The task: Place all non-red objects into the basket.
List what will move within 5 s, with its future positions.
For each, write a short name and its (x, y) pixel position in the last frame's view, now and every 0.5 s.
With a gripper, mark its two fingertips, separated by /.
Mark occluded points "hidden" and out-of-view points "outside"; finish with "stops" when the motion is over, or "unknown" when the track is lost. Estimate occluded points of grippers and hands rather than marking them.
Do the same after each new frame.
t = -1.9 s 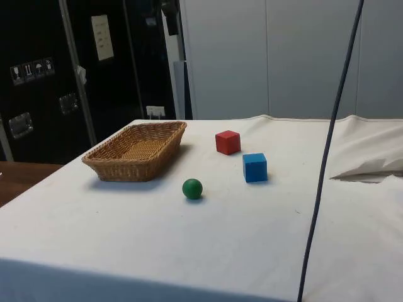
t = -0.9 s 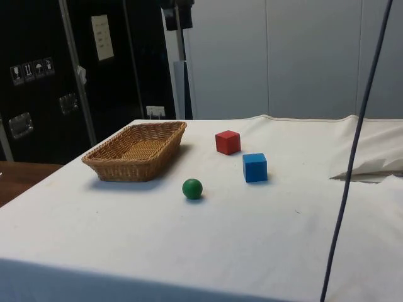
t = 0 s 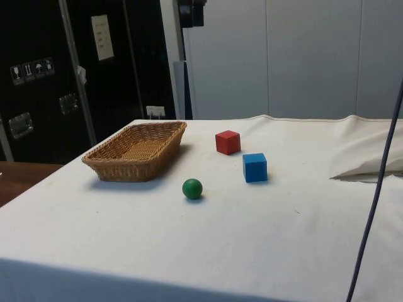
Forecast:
robot gripper: (186, 27)/(198, 25) (196, 36)/(203, 31) (212, 47)/(215, 40) (230, 63)/(230, 55) (244, 79)/(244, 70) (250, 103)/(249, 93) (253, 120)/(252, 109) (257, 142)/(254, 130) (257, 151)/(255, 139) (258, 157)/(255, 144) (258, 162)/(255, 149)

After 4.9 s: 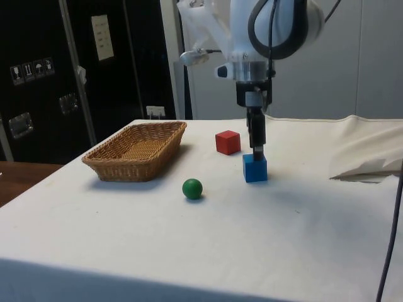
blue cube: (255, 167) (255, 167) (255, 167) (255, 167) (254, 162) (253, 153) (250, 135) (244, 119) (232, 111) (217, 109) (203, 109)
robot gripper: (258, 160)/(255, 147) (255, 171)/(253, 157) (256, 175)/(253, 163) (256, 180)/(254, 169) (255, 173)/(253, 163) (254, 163)/(252, 153) (250, 142)/(249, 134) (244, 125)/(244, 118) (232, 116)/(232, 110) (215, 115)/(217, 108) (201, 115)/(204, 108)

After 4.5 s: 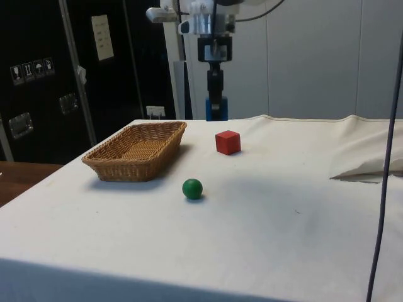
blue cube: (217, 109) (203, 109) (190, 109) (176, 110) (160, 113) (147, 118) (143, 125) (143, 131) (142, 138) (142, 139) (142, 141)
robot gripper: (215, 115)/(217, 108) (201, 115)/(204, 108) (187, 115)/(191, 109) (173, 116)/(178, 110) (157, 118)/(163, 113) (144, 124)/(151, 118) (139, 131)/(147, 125) (139, 138)/(146, 131) (138, 145)/(146, 138) (137, 133)/(147, 126) (136, 122)/(147, 114)

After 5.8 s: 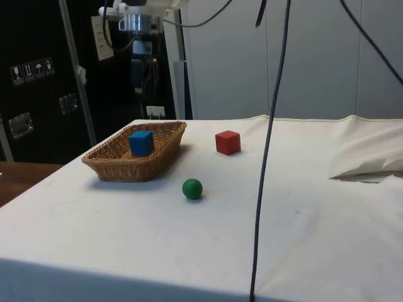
robot gripper: (139, 98)/(150, 92) (149, 86)/(159, 81) (159, 77)/(168, 72) (164, 76)/(173, 71) (169, 75)/(178, 71) (173, 76)/(181, 72) (177, 78)/(185, 72) (180, 83)/(187, 76) (179, 99)/(188, 91) (178, 122)/(188, 112) (178, 149)/(188, 137)

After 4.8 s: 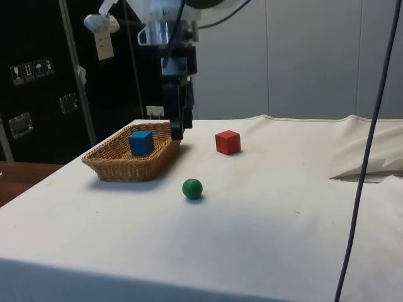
robot gripper: (177, 139)/(188, 128) (179, 165)/(190, 151) (181, 183)/(192, 168) (182, 196)/(194, 180) (185, 204)/(195, 188) (187, 205)/(194, 191) (188, 205)/(193, 193) (186, 206)/(195, 191) (183, 204)/(194, 188) (184, 200)/(194, 184) (185, 198)/(193, 187)

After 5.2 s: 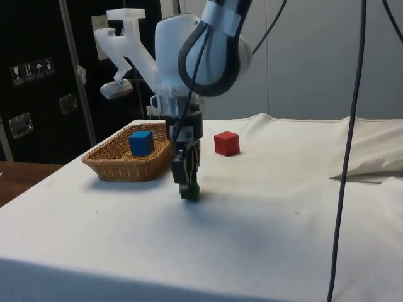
green ball: (190, 191) (188, 164) (177, 152) (167, 141) (152, 134) (140, 139) (140, 147) (137, 151) (133, 155) (129, 158) (122, 160)
robot gripper: (186, 198)/(192, 188) (184, 172)/(191, 163) (174, 159)/(181, 151) (163, 147)/(171, 139) (147, 140)/(156, 133) (135, 145)/(145, 138) (135, 154)/(145, 146) (133, 156)/(146, 147) (131, 158)/(147, 149) (128, 155)/(147, 146) (126, 139)/(144, 131)

